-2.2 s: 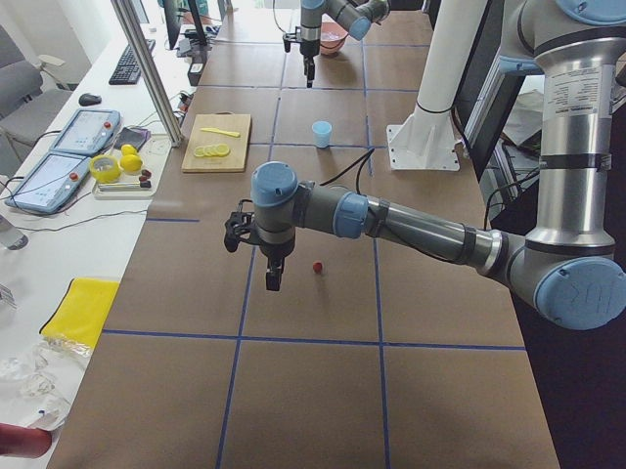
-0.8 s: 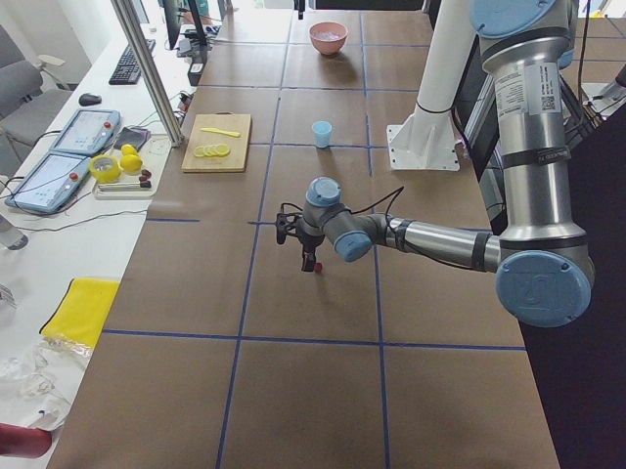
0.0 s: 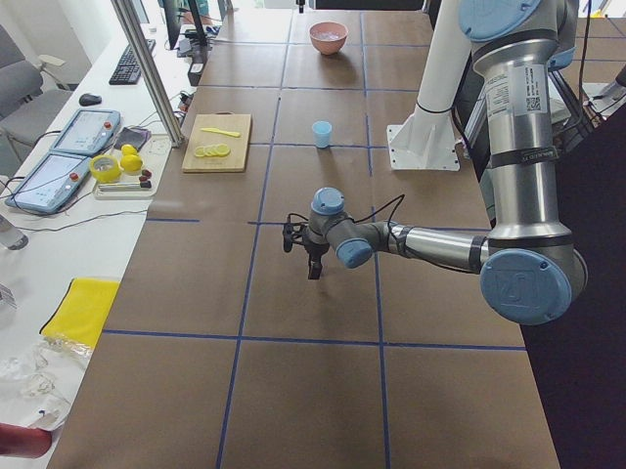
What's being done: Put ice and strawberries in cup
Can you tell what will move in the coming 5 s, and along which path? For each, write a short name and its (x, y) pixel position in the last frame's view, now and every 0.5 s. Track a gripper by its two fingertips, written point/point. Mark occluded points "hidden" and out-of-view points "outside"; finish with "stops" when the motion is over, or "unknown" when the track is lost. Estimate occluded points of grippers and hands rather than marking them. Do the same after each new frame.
left black gripper (near arm): (314, 279)/(316, 271) (316, 279)/(318, 271) (318, 278)/(320, 271) (317, 264)/(319, 259) (314, 239)/(316, 235) (313, 212)/(315, 208) (315, 179)/(317, 176) (317, 147)/(319, 144) (320, 123)/(322, 120) stops

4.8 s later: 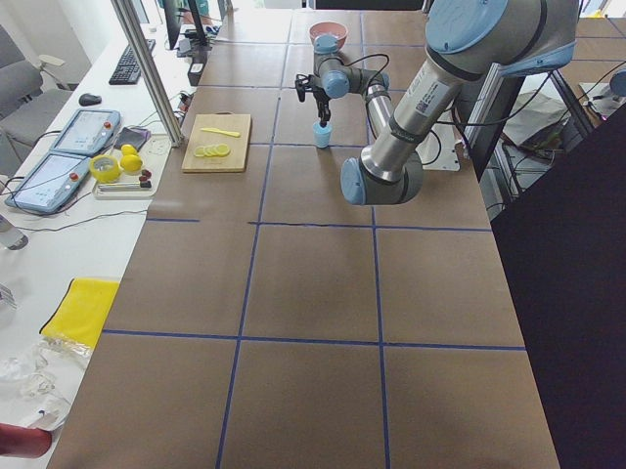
left black gripper (near arm): (324, 127)/(325, 124) (322, 127)/(323, 123) (308, 139)/(309, 135) (292, 153)/(293, 149) (270, 180)/(269, 175) (247, 221)/(242, 215) (230, 282)/(227, 276) (223, 331)/(228, 326) (228, 339)/(233, 334) (238, 346)/(242, 340) (248, 352)/(252, 345)

